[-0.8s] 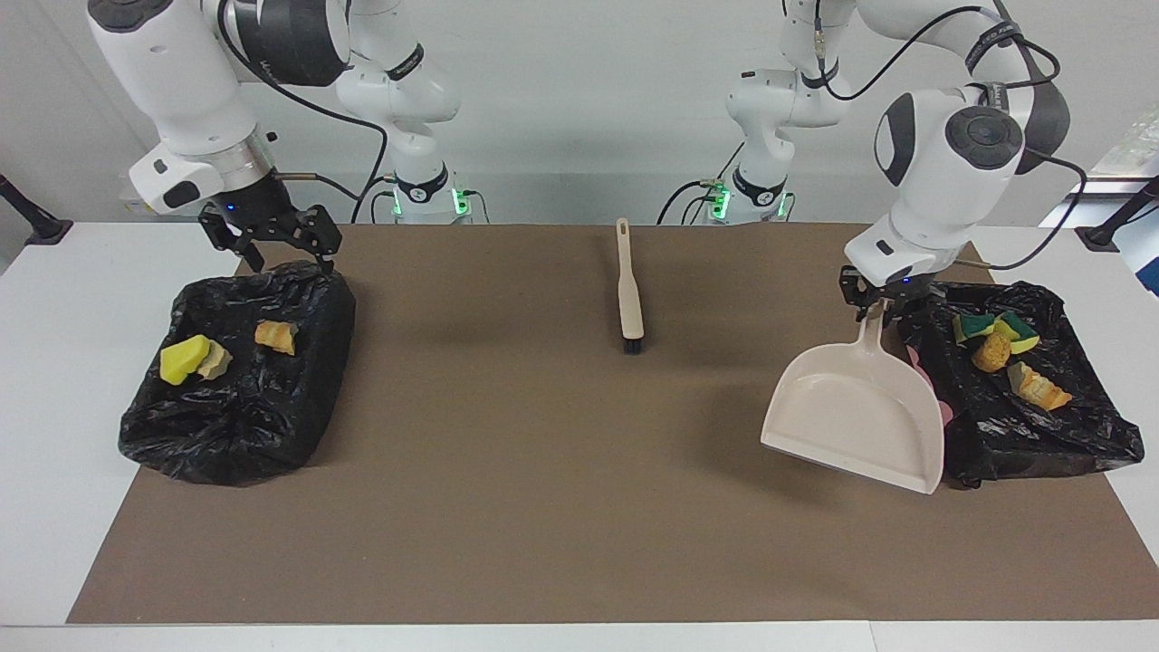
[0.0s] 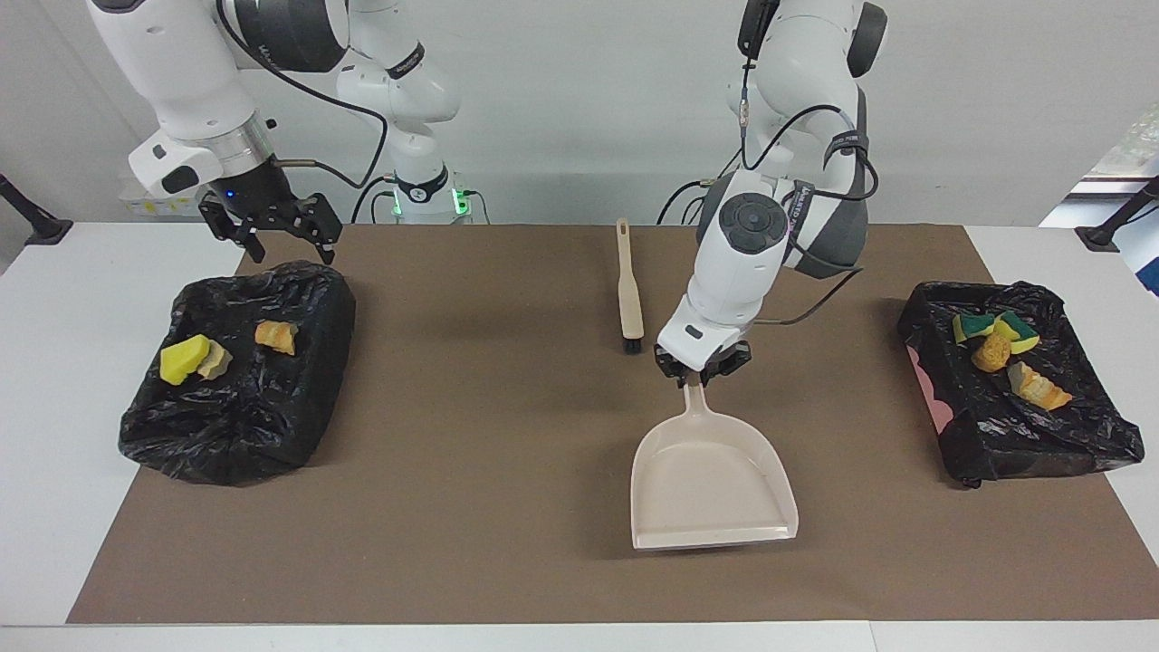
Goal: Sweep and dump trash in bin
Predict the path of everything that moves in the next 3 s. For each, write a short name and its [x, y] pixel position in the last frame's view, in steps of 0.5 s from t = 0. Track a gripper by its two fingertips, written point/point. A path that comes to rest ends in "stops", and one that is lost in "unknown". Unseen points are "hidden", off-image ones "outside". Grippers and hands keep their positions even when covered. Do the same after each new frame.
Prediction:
beige dustpan: [712, 475] [667, 478] [657, 469] stops
robot's left gripper: [682, 384]/[701, 383] [642, 392]/[661, 391] [637, 392]/[658, 391] [660, 370]/[713, 369] [824, 289]/[887, 291] [911, 221]/[979, 222] [912, 213]/[981, 215]

